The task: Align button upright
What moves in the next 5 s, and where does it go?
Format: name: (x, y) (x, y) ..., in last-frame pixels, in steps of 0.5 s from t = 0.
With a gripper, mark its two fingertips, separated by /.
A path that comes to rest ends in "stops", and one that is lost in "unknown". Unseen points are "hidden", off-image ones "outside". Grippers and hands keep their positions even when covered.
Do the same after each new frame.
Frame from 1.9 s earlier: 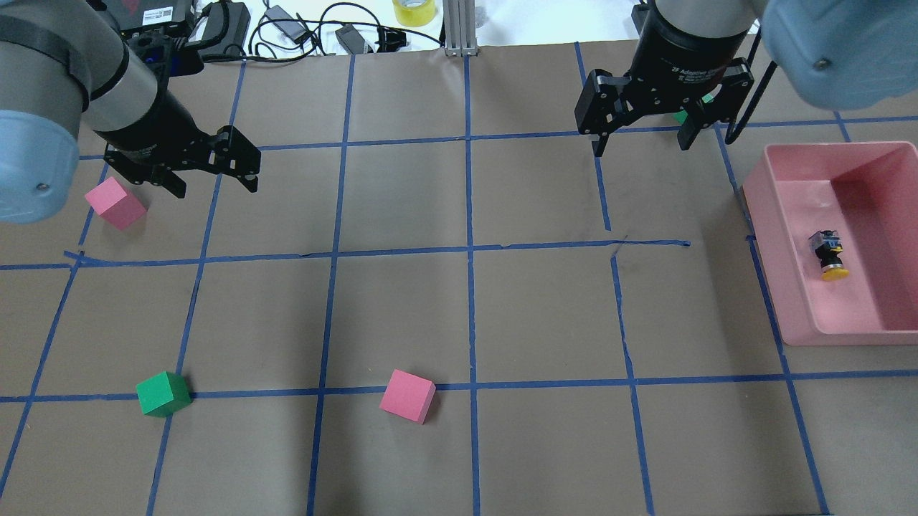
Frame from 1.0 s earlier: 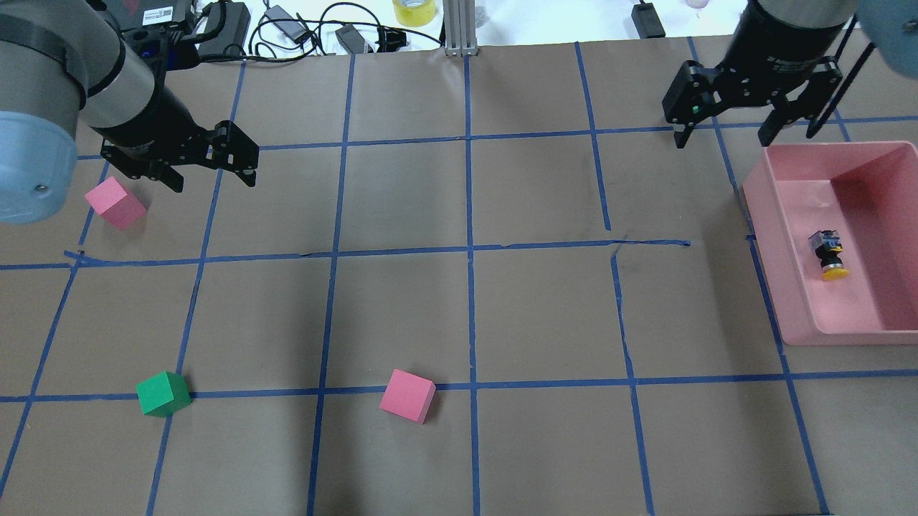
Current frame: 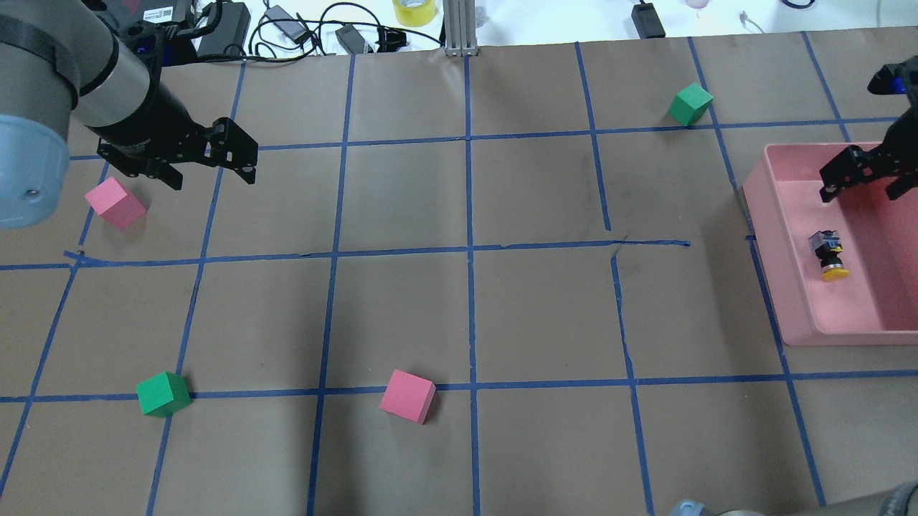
yellow-capped black push button: (828, 254) (828, 254) (828, 254) (828, 254) (828, 254) (827, 253) (787, 212) (748, 172) (662, 173) (532, 213) (443, 245)
robot's right gripper: (829, 208)/(889, 206) (821, 236)/(877, 235) (814, 245)/(869, 245) (810, 250)/(864, 250) (803, 252)/(854, 252) (814, 254)/(837, 254) (824, 229)/(844, 229) (785, 161)/(806, 159) (595, 160)/(616, 158) (451, 214)/(470, 213) (435, 241)/(453, 240)

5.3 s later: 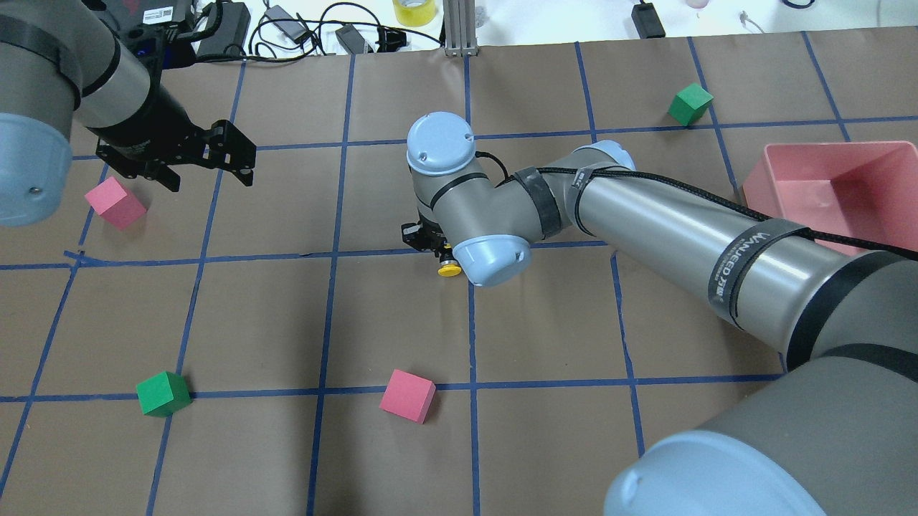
robot's left gripper: (177, 185)/(246, 179) (178, 185)/(246, 179) (178, 185)/(247, 179) (178, 184)/(246, 178) (179, 180)/(247, 174) (184, 187)/(251, 181) (250, 200)/(311, 192) (284, 208)/(343, 198) (298, 215)/(358, 208) (307, 218)/(366, 211) (321, 222)/(379, 218)
robot's right gripper: (439, 250)/(457, 248) (447, 256)/(464, 254) (436, 249)/(475, 243) (493, 196)/(553, 189) (586, 171)/(657, 162) (626, 168)/(697, 158) stops

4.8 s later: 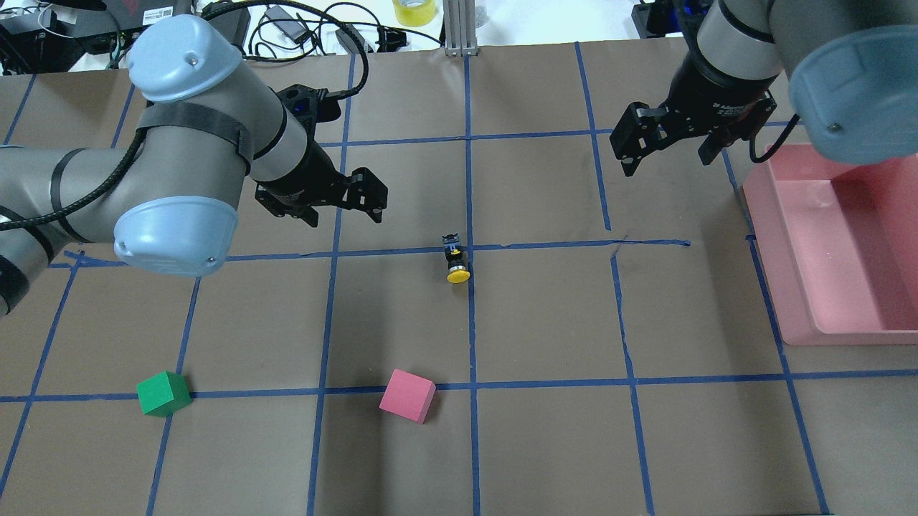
robot's left gripper: (316, 221)/(375, 216) (325, 224)/(383, 220) (326, 224)/(385, 220) (326, 222)/(384, 218) (326, 224)/(384, 221) (326, 224)/(384, 221) (339, 220)/(398, 215) (383, 230)/(442, 224) (399, 240)/(451, 234) (408, 247)/(456, 241) (421, 261)/(467, 255)

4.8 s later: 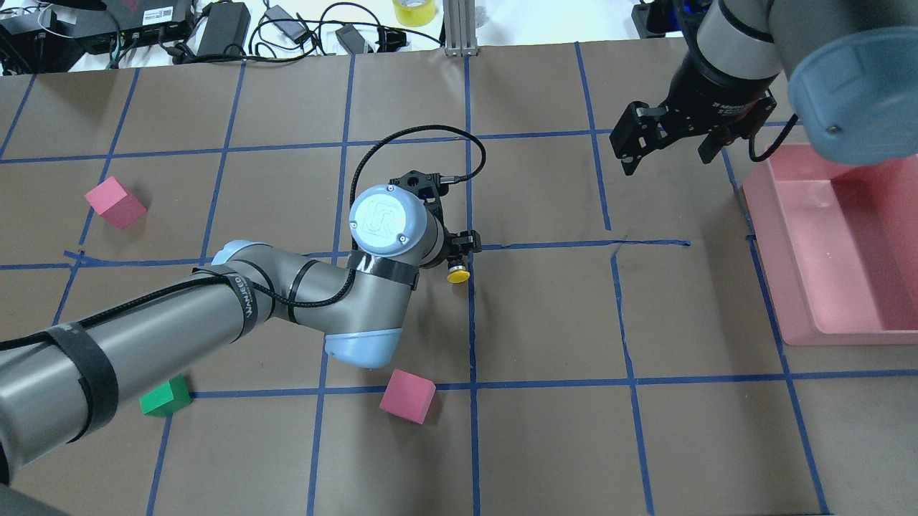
yellow-capped black push button: (456, 258) (457, 261) (463, 265) (469, 258) (469, 249) (475, 257) (477, 270) (478, 281) stops
robot's left gripper: (417, 257)/(464, 251) (429, 266)/(470, 261) (454, 278)/(471, 275) (463, 262)/(479, 253) (467, 254)/(477, 237) (478, 267)/(484, 248) (481, 279)/(486, 261) (480, 291)/(485, 272) (457, 299)/(471, 251) (397, 225)/(415, 176) (290, 187)/(329, 148)

